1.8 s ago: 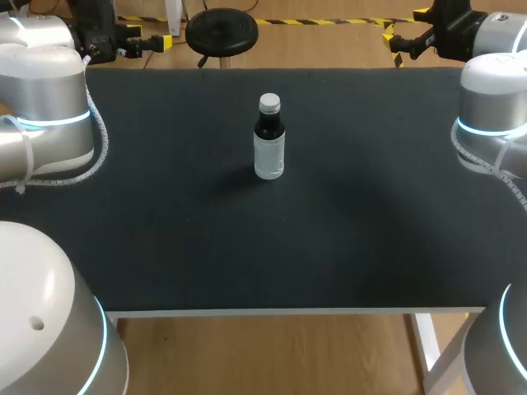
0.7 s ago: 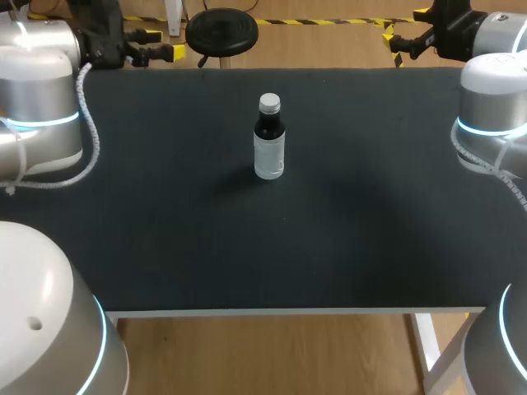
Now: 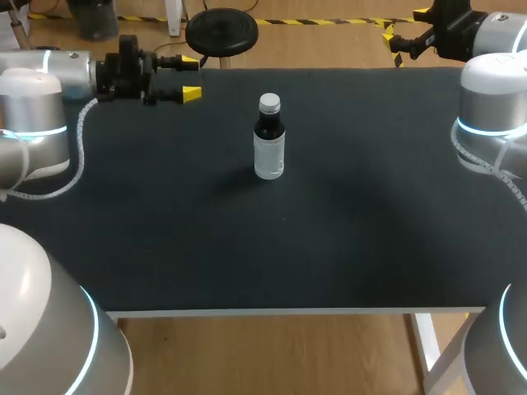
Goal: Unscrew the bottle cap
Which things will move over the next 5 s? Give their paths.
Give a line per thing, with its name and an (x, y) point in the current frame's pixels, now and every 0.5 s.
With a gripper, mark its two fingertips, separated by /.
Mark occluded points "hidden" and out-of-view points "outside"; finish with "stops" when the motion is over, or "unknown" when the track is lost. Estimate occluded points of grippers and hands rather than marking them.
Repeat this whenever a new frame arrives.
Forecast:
bottle with white label: (269, 144) (269, 144) (269, 144) (269, 144) (269, 144) (269, 144) (269, 144) (268, 141) (264, 138) (259, 136) (257, 134)
white bottle cap: (269, 102) (269, 102) (269, 102) (269, 102) (269, 102) (269, 102) (269, 102) (268, 100) (263, 97) (258, 94) (256, 92)
robot's left gripper: (199, 64)/(201, 87) (235, 85)/(230, 109) (258, 94)/(247, 118) (275, 101)/(259, 125) (284, 105)/(267, 129) (287, 104)/(269, 127) (286, 105)/(268, 126) (281, 110)/(272, 120) (270, 102)/(262, 113) stops

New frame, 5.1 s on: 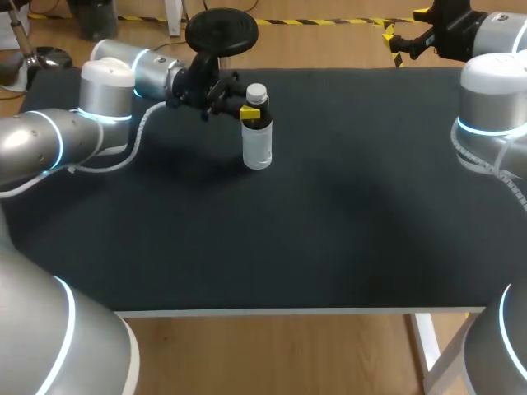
robot's right gripper: (383, 37)/(410, 16) (383, 37)/(410, 16) (355, 39)/(380, 20) (307, 72)/(330, 53) (269, 94)/(292, 70) (250, 99)/(273, 77) (238, 99)/(261, 78) (238, 98)/(261, 79) (236, 98)/(258, 80) (242, 92)/(252, 84) (242, 94)/(249, 84)

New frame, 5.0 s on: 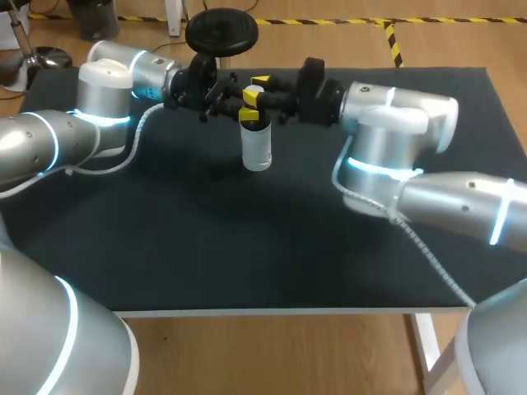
robot's right gripper: (242, 94)/(249, 84) (243, 97)/(244, 87) (248, 96)/(244, 88) (253, 87)/(245, 79) (254, 74)/(250, 71) (277, 71)/(256, 55) (292, 68)/(272, 48) (294, 73)/(273, 52) (294, 77)/(277, 57) (285, 74)/(277, 53) (275, 78)/(279, 55)

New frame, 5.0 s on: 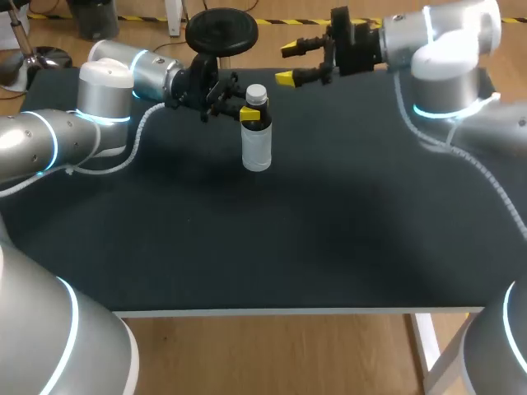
robot's right gripper: (275, 78)/(279, 55) (257, 85)/(272, 61) (246, 89)/(269, 67) (239, 96)/(265, 75) (233, 95)/(259, 77) (240, 91)/(252, 83) (236, 91)/(246, 83) (245, 95)/(248, 85) (248, 100)/(245, 90) (250, 104)/(242, 95) (253, 96)/(242, 88)

